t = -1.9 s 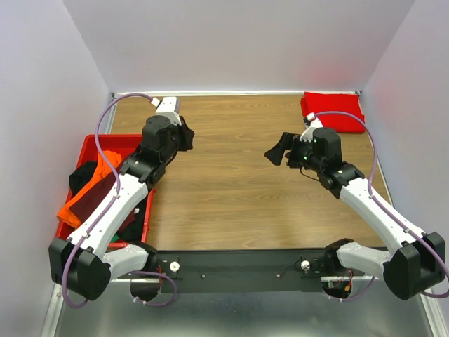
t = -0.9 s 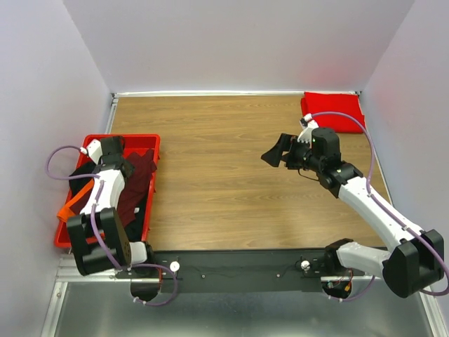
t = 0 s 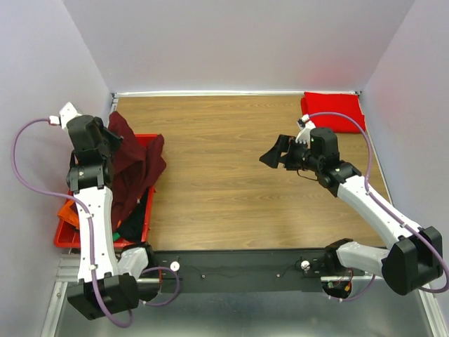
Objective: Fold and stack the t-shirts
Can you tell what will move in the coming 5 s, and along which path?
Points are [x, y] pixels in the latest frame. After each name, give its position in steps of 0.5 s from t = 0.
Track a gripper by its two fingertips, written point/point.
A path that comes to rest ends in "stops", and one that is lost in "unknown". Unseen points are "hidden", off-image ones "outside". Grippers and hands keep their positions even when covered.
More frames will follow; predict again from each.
maroon t-shirt: [130, 171] [169, 148] [209, 159] [241, 176] [241, 176] [242, 175] [248, 170] [254, 166] stops
robot's left gripper: [114, 132]/[114, 132] [161, 82]/[161, 82] [247, 112]/[247, 112] [226, 138]/[230, 138] [202, 167]/[205, 166] [200, 167]/[202, 167] [199, 171]/[199, 171] [199, 174]/[199, 174] [192, 171]/[196, 170] [195, 192]/[200, 190] [193, 186]/[198, 185]
robot's right gripper: [261, 158]/[277, 159] [263, 151]/[279, 151] [269, 146]/[286, 146] [264, 153]/[281, 155] [237, 170]/[251, 168] [235, 171]/[247, 169] [252, 163]/[252, 163] [298, 141]/[298, 141] [302, 140]/[308, 143] [276, 153]/[287, 155] [251, 176]/[262, 175]

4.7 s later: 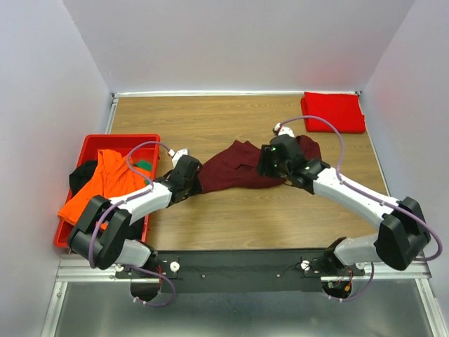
maroon t-shirt: [255, 166] [255, 166] [256, 166] [257, 166] [252, 163] [246, 160] [242, 122] [241, 99] [242, 134] [241, 140] [240, 146]
robot's left gripper: [195, 188]/[200, 187] [194, 183]/[199, 182] [200, 185]/[203, 185] [204, 185]/[204, 185] [201, 158]/[201, 158] [190, 125]/[190, 125] [178, 102]/[178, 102] [161, 23]/[161, 23] [174, 140]/[174, 140] [174, 167]/[179, 163] [162, 170]/[170, 164]
robot's right gripper: [258, 167]/[269, 167] [243, 176]/[255, 175] [238, 180]/[251, 178] [246, 179]/[246, 179] [260, 165]/[260, 165] [303, 151]/[303, 151] [319, 121]/[319, 121] [334, 36]/[334, 36] [312, 152]/[312, 152] [295, 168]/[316, 177] [297, 169]/[315, 178]

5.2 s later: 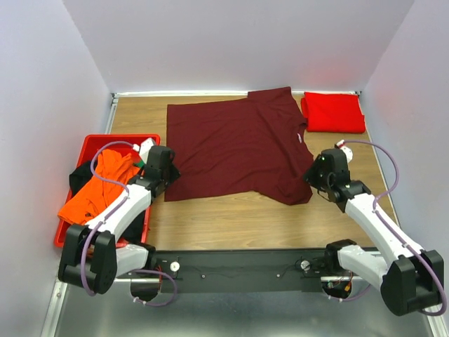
robot's left gripper: [170, 175]/[176, 171] [171, 187]/[176, 183] [171, 184]/[177, 180] [174, 181]/[179, 177] [174, 181]/[179, 178] [168, 196]/[175, 191] [170, 195]/[176, 190] [172, 194]/[172, 194] [167, 197]/[171, 194] [168, 194]/[173, 190] [168, 191]/[168, 191]
robot's right gripper: [305, 174]/[314, 179] [306, 190]/[311, 193] [306, 197]/[310, 201] [307, 199]/[311, 203] [307, 196]/[308, 197] [300, 192]/[300, 192] [299, 184]/[299, 184] stops

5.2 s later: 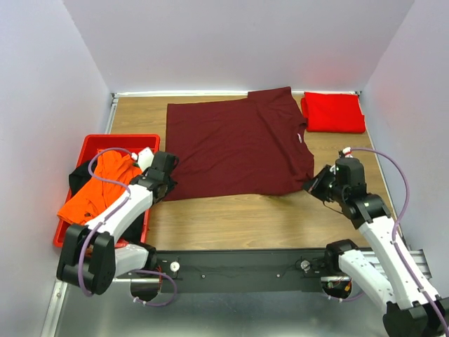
maroon t-shirt: [239, 147] [240, 149] [240, 149] [240, 149] [240, 149] [239, 148] [239, 143] [239, 140] [239, 137] stops
robot's left gripper: [168, 185]/[168, 185] [169, 186]/[169, 186] [171, 203]/[178, 198] [171, 205]/[180, 198] [171, 201]/[171, 201] [172, 185]/[172, 185] [174, 170]/[174, 170] [172, 162]/[172, 162] [171, 159]/[171, 159] [169, 154]/[169, 154] [167, 154]/[167, 154]
robot's right gripper: [303, 185]/[303, 185] [312, 190]/[312, 190] [314, 190]/[314, 190] [310, 182]/[310, 182] [310, 182]/[310, 182] [309, 178]/[309, 178] [298, 150]/[298, 150] [291, 127]/[291, 127] [291, 115]/[291, 115] [292, 114]/[292, 114] [298, 115]/[298, 115]

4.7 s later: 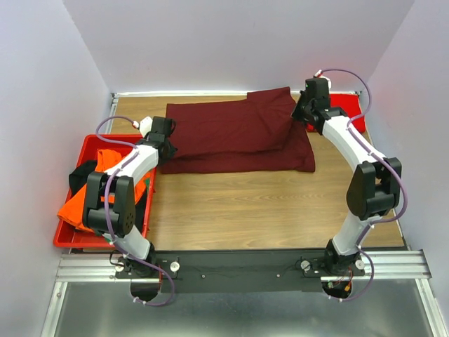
robot's left gripper: [168, 154]/[168, 154] [168, 152]/[168, 152] [163, 152]/[169, 147] [168, 158]/[171, 157] [174, 163]/[175, 162] [174, 164]/[175, 163] [172, 166]/[172, 166] [171, 166]/[171, 166] [171, 166]/[172, 166] [174, 161]/[174, 161] [175, 153]/[175, 153]
robot's right gripper: [294, 114]/[294, 114] [297, 116]/[297, 116] [297, 116]/[297, 116] [291, 114]/[300, 118] [304, 149]/[314, 154] [309, 164]/[315, 168] [311, 166]/[312, 167] [321, 162]/[321, 162] [311, 153]/[318, 157] [283, 145]/[291, 149] [274, 142]/[281, 145]

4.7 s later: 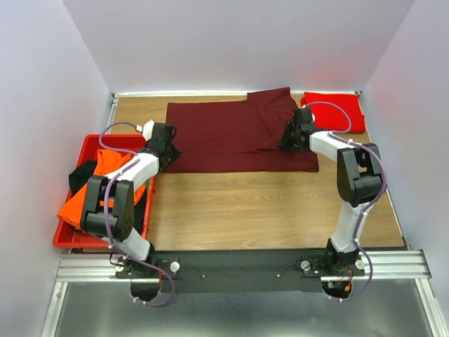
maroon t-shirt: [240, 135] [240, 135] [240, 135] [240, 135] [240, 135] [240, 135] [240, 135] [240, 135] [240, 134] [241, 135] [243, 144]
robot's left gripper: [175, 155]/[175, 155] [174, 153]/[175, 153] [174, 153]/[174, 153] [174, 152]/[175, 151] [173, 161]/[176, 159] [171, 177]/[178, 171] [167, 170]/[173, 165] [167, 171]/[172, 166] [166, 169]/[170, 166] [168, 168]/[168, 168] [165, 177]/[165, 177]
robot's right gripper: [279, 145]/[286, 148] [272, 140]/[279, 143] [265, 131]/[271, 135] [259, 123]/[267, 128] [279, 132]/[287, 138] [299, 161]/[307, 166] [309, 163]/[317, 170] [310, 168]/[319, 176] [312, 166]/[314, 168] [317, 161]/[317, 161] [330, 166]/[330, 166]

